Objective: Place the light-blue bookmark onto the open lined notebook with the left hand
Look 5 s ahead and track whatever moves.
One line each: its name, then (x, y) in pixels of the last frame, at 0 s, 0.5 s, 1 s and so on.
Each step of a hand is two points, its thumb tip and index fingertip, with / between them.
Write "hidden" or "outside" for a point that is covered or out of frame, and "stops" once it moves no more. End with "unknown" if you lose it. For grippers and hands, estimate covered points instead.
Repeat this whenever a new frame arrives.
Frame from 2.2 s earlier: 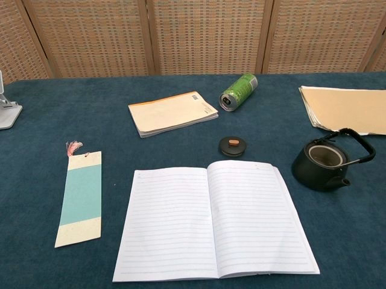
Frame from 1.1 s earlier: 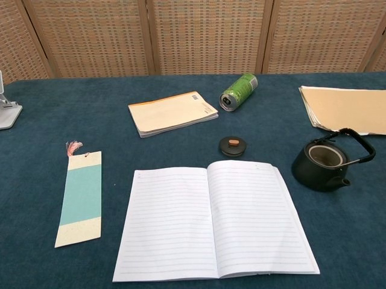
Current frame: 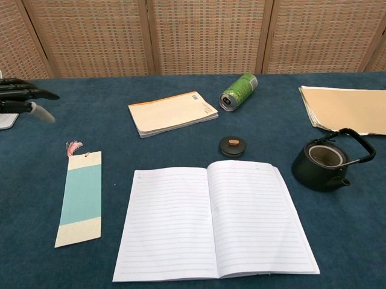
light-blue bookmark with pink tassel: (81, 198) (81, 198) (81, 198) (81, 198) (80, 197) (80, 197) (81, 198) (81, 199) (81, 196) (97, 188) (133, 185)
left robot hand: (0, 161)/(54, 121) (35, 180)/(90, 149) (56, 194)/(109, 170) (63, 203)/(114, 183) (63, 205)/(112, 188) (62, 207)/(109, 191) (60, 207)/(105, 191) (61, 207)/(104, 192) (61, 204)/(103, 191) (79, 195)/(120, 183) (114, 191)/(156, 180)

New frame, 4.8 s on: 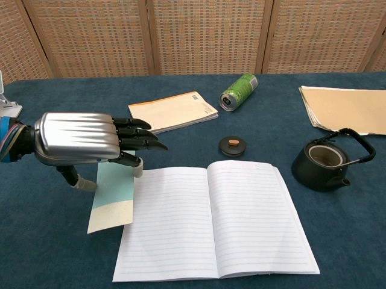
light-blue bookmark with pink tassel: (115, 181) (156, 191) (176, 208) (183, 215) (186, 219) (186, 220) (189, 220) (190, 220) (190, 222) stops
left robot hand: (96, 188)/(138, 176) (136, 198)/(179, 188) (155, 211)/(199, 203) (162, 217)/(206, 210) (166, 220)/(209, 213) (163, 220)/(218, 205) (157, 205)/(221, 192) (151, 191)/(199, 196) (152, 201)/(195, 210) (154, 204)/(195, 215) (157, 204)/(196, 215)

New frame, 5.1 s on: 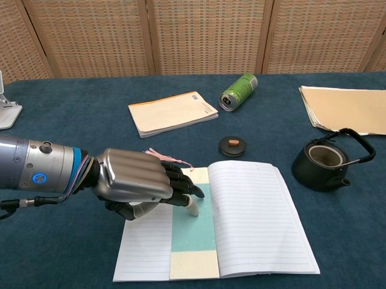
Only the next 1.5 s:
left robot hand: (157, 204)/(197, 215) (147, 179)/(192, 169) (83, 148)/(126, 89) (10, 142)/(39, 55)

